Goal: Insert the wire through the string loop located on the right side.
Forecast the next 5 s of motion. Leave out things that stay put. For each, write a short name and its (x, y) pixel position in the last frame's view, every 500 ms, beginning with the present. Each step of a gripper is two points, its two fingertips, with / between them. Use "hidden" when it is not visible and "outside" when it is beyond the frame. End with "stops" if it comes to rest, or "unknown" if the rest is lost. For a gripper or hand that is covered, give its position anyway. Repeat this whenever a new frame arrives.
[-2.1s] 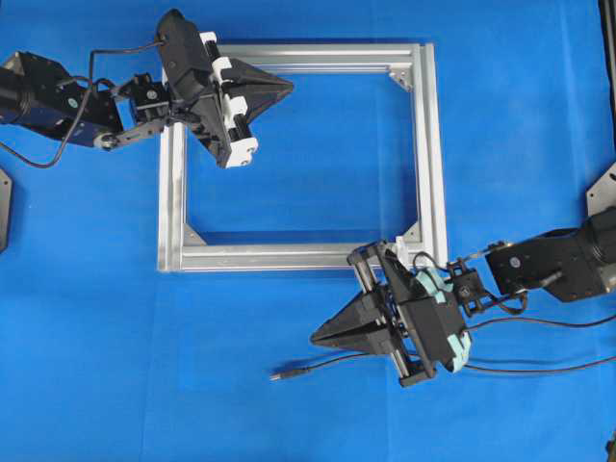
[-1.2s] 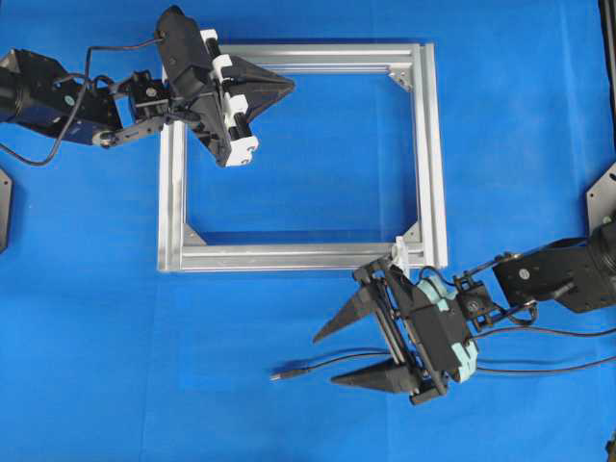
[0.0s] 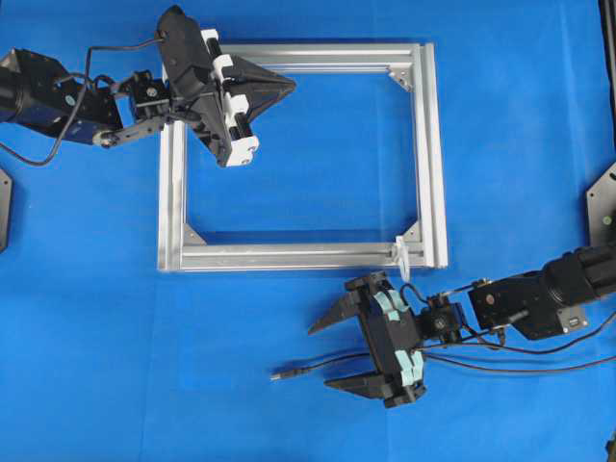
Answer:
black wire with plug: (440, 359) (439, 354) (438, 353) (438, 355) (439, 356) (439, 356) (451, 348) (481, 327) (513, 303) (521, 290) (518, 271)
robot's right gripper: (318, 387)/(305, 334) (311, 361)/(311, 359) (310, 362)/(309, 361) (311, 368)/(311, 366) (312, 368)/(311, 366) (312, 368)/(311, 366) (318, 365)/(318, 364) (401, 341)/(400, 339) (471, 312)/(471, 311) (478, 310)/(477, 308) (468, 272)/(468, 271)

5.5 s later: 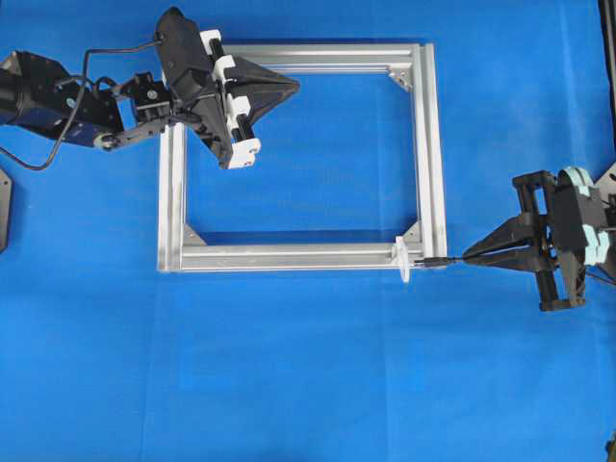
black wire with plug: (516, 252) (515, 252) (514, 252) (514, 252) (503, 257) (489, 263) (484, 266) stops
robot's left gripper: (293, 87)/(294, 91) (293, 87)/(294, 91) (293, 86)/(294, 90) (293, 87)/(294, 91) (293, 87)/(295, 91) (294, 84)/(296, 88) (298, 100)/(300, 104) (295, 233)/(295, 238) (294, 267)/(293, 271) (371, 253)/(371, 258) (385, 261)/(385, 266)
robot's right gripper: (463, 261)/(463, 259) (462, 260)/(462, 258) (462, 259)/(462, 258) (462, 259)/(462, 258) (453, 260)/(453, 259) (402, 267)/(402, 266) (398, 266)/(398, 265) stops

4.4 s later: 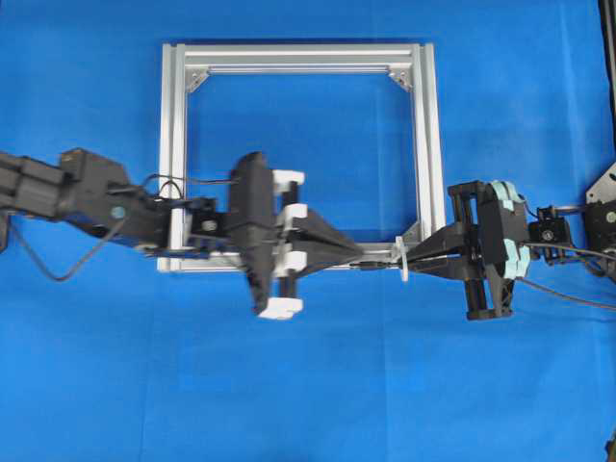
robot's left gripper: (357, 254)/(357, 258) (385, 258)/(385, 263) (384, 234)/(384, 299) (381, 236)/(382, 300) (373, 245)/(373, 306) (371, 248)/(371, 308) (370, 249)/(370, 309) (370, 249)/(370, 308) (370, 256)/(370, 300) (372, 267)/(372, 276) (373, 266)/(373, 276)
robot's right gripper: (397, 266)/(397, 264) (396, 266)/(396, 264) (397, 266)/(397, 264) (397, 266)/(396, 264) (396, 266)/(396, 264) (397, 266)/(397, 264) (397, 266)/(396, 264) (396, 266)/(396, 265) (397, 266)/(396, 265) (396, 268)/(396, 266) (396, 280)/(394, 253)

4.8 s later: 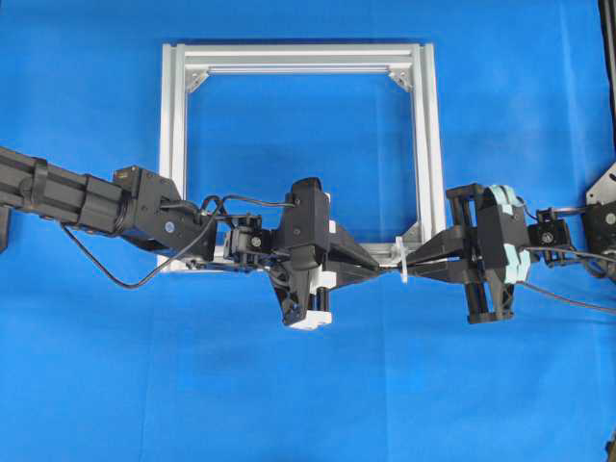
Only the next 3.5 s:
black wire with plug: (484, 269) (486, 269) (456, 272) (414, 270) (381, 267) (385, 265) (398, 264) (398, 264)
robot's left gripper: (372, 268)/(372, 277) (373, 266)/(373, 276) (322, 258)/(322, 267) (214, 238)/(213, 247) (171, 239)/(171, 249) (168, 238)/(166, 252) (170, 217)/(165, 274) (193, 219)/(187, 278)
robot's right gripper: (396, 270)/(395, 266) (401, 300)/(395, 236) (403, 301)/(397, 237) (404, 300)/(398, 236) (404, 300)/(398, 236) (403, 299)/(397, 235) (404, 299)/(398, 235) (424, 298)/(414, 230)

